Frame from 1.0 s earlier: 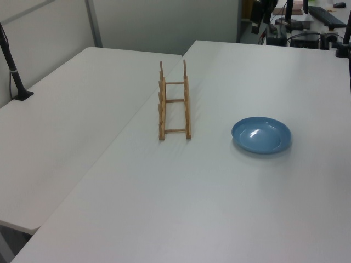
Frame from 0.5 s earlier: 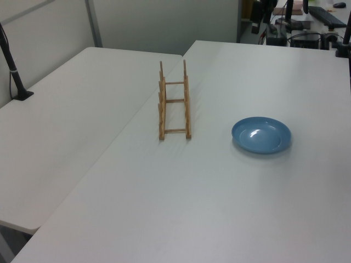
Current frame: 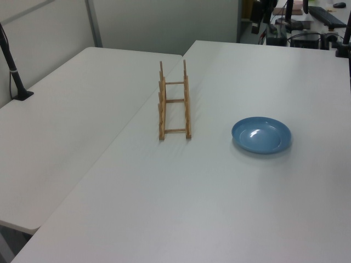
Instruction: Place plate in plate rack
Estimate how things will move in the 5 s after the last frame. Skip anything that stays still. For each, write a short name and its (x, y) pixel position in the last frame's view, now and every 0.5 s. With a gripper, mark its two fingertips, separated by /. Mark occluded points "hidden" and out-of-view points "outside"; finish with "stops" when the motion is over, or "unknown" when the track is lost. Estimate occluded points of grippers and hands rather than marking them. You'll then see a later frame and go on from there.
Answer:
blue plate: (262, 135) (262, 135) (262, 135) (262, 135) (262, 135) (262, 136) (254, 140) (245, 135) (229, 106) (209, 69) (195, 59)
gripper: (266, 24)/(255, 33) (267, 27)/(266, 38) (272, 51)/(279, 60) (272, 81)/(275, 88) (267, 100)/(266, 109) (259, 118)/(256, 126) (256, 125)/(256, 126) (252, 121)/(252, 122) (235, 92)/(235, 92) (220, 50)/(220, 50) (212, 36)/(211, 36)

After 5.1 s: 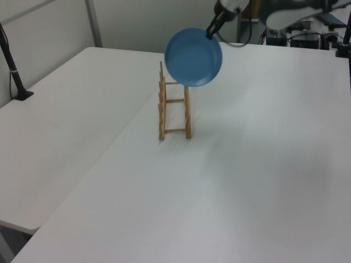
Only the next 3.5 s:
blue plate: (193, 57) (169, 63) (167, 74) (168, 83) (173, 93) stops
gripper: (210, 36)/(209, 37) (190, 40)/(189, 41) (187, 54)/(186, 55) (187, 63)/(186, 64) (191, 67)/(185, 75) (198, 58)/(181, 74) (213, 51)/(191, 60) (252, 39)/(230, 42)

